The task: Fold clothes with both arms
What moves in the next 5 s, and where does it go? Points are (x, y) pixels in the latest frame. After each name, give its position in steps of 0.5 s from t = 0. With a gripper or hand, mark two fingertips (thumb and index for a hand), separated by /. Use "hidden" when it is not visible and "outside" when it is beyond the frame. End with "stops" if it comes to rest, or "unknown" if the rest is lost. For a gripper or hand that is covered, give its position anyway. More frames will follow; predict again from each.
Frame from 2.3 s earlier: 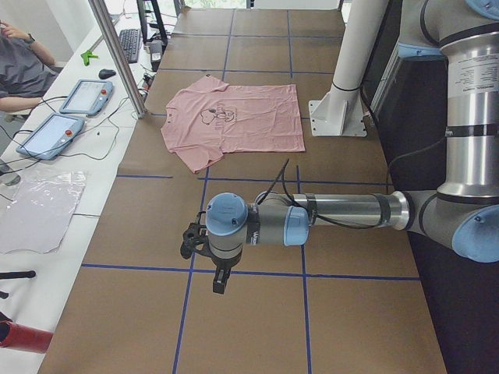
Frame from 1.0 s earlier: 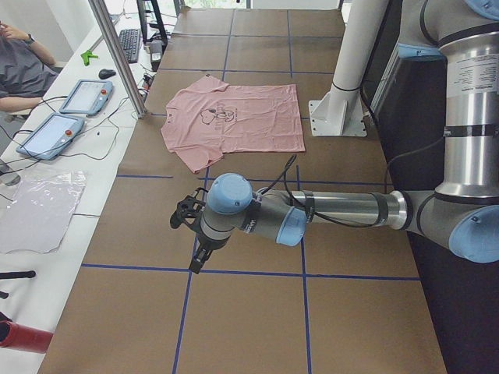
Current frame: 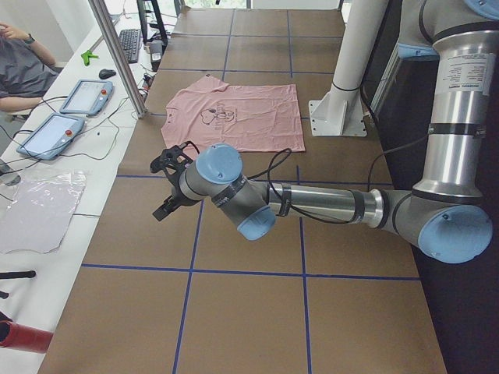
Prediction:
human hand: (2, 31)/(0, 26) (4, 32)/(1, 27) (5, 33)/(2, 28) (7, 34)/(3, 30) (9, 29)/(5, 23) (10, 24)/(7, 17) (12, 19)/(9, 11) (8, 23)/(5, 16) (4, 28)/(1, 21) (1, 33)/(0, 26) (1, 34)/(0, 26)
robot's left gripper: (160, 214)/(183, 195) (170, 204)/(193, 187) stops
robot's right gripper: (218, 7)/(215, 1) (207, 30)/(205, 23) (205, 58)/(205, 50) (206, 74)/(207, 67) (206, 79)/(208, 73) (208, 80)/(209, 74) (208, 81)/(209, 76) (208, 79)/(208, 79) (203, 80)/(203, 80) (201, 90)/(201, 90) (201, 96)/(202, 92)

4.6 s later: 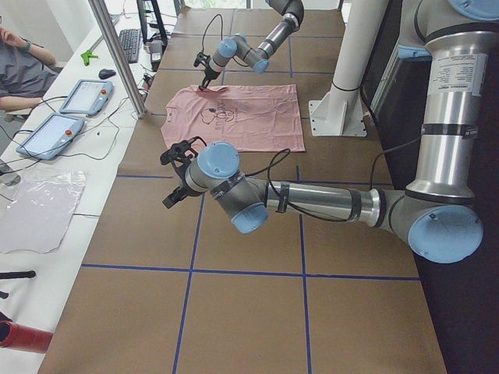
robot's left gripper: (171, 201)/(193, 185) (171, 201)/(193, 184) (171, 185)/(187, 167) (181, 168)/(188, 153) (187, 165)/(191, 155) (191, 170)/(194, 161) (192, 172)/(195, 163) (194, 173)/(196, 166) (195, 169)/(195, 169) (196, 150)/(196, 150) (198, 125)/(198, 125)
robot's right gripper: (202, 92)/(202, 92) (200, 96)/(202, 91) (194, 76)/(195, 66) (196, 41)/(194, 33) (203, 29)/(200, 22) stops

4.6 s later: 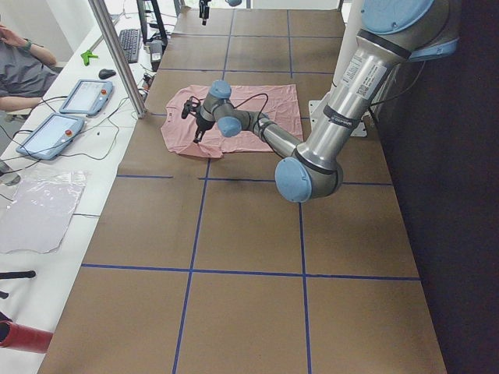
robot's left gripper: (196, 142)/(196, 141) (199, 124)/(199, 124) (197, 126)/(198, 125) (206, 122)/(212, 110) (226, 118)/(232, 104) (261, 122)/(263, 107) (294, 140)/(292, 128) (305, 148)/(303, 137) (305, 149)/(303, 139) (305, 151)/(303, 141) (304, 152)/(302, 143)
robot's right gripper: (204, 29)/(201, 22) (204, 29)/(201, 22) (204, 29)/(201, 22) (209, 32)/(207, 26) (236, 51)/(235, 45) (270, 69)/(269, 62) (283, 76)/(281, 69) stops

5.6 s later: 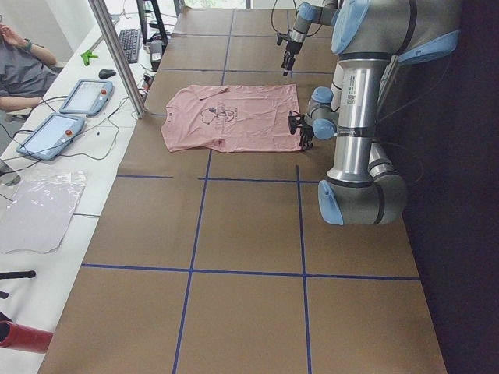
pink printed T-shirt: (233, 118) (233, 118) (233, 118) (232, 118) (232, 118) (232, 118) (232, 118) (232, 118) (232, 118) (238, 116) (243, 116)
robot's left gripper: (302, 151)/(301, 146) (301, 149)/(301, 148) (300, 148)/(300, 148) (297, 147)/(297, 147) (294, 147)/(294, 147) (293, 147)/(293, 146) (293, 147)/(293, 146) (293, 146)/(293, 145) (293, 144)/(293, 144) (298, 128)/(298, 128) (311, 104)/(311, 103)
robot's right gripper: (285, 77)/(283, 70) (285, 77)/(283, 70) (286, 77)/(284, 70) (291, 81)/(290, 74) (295, 87)/(295, 81) (296, 88)/(296, 83) (295, 89)/(295, 85) (295, 89)/(295, 86) (293, 86)/(293, 86) (292, 77)/(292, 77) (299, 52)/(299, 52)

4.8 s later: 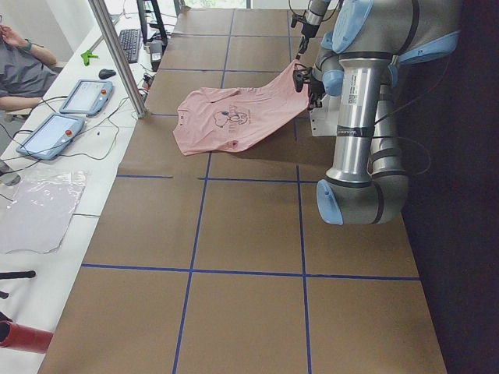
pink printed T-shirt: (241, 115) (246, 117) (240, 120) (234, 123) (228, 126) (226, 126) stops
robot's left gripper: (308, 112)/(308, 112) (302, 101)/(302, 100) (261, 106)/(261, 106) (230, 116)/(230, 116) (204, 133)/(204, 133) (181, 148)/(184, 142) (188, 149)/(196, 135) (218, 154)/(225, 139) (246, 155)/(249, 143) (251, 155)/(252, 146) (253, 152)/(253, 151)
robot's right gripper: (296, 62)/(296, 62) (294, 49)/(294, 49) (267, 52)/(267, 52) (234, 63)/(234, 63) (214, 75)/(214, 75) (199, 80)/(200, 77) (198, 81)/(200, 71) (201, 79)/(203, 69) stops

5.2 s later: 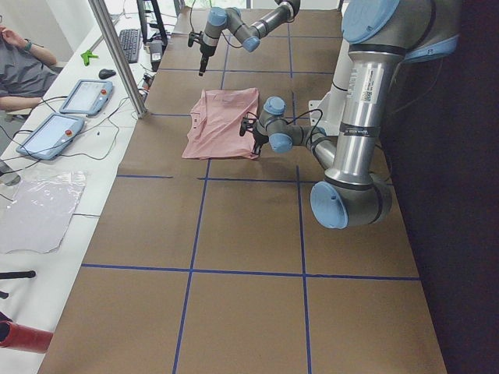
pink printed T-shirt: (224, 125) (214, 132) (204, 138) (195, 144) stops
robot's left gripper: (254, 153)/(254, 153) (235, 167)/(235, 167) (177, 171)/(177, 171) (148, 166)/(148, 165) (146, 164)/(156, 154) (149, 163)/(161, 151) (150, 161)/(161, 149) (151, 162)/(163, 150) stops
robot's right gripper: (201, 78)/(203, 68) (201, 78)/(203, 68) (201, 78)/(203, 68) (201, 78)/(203, 68) (203, 84)/(206, 74) (212, 104)/(215, 95) (221, 117)/(223, 109) (225, 121)/(227, 114) (227, 122)/(229, 116) stops

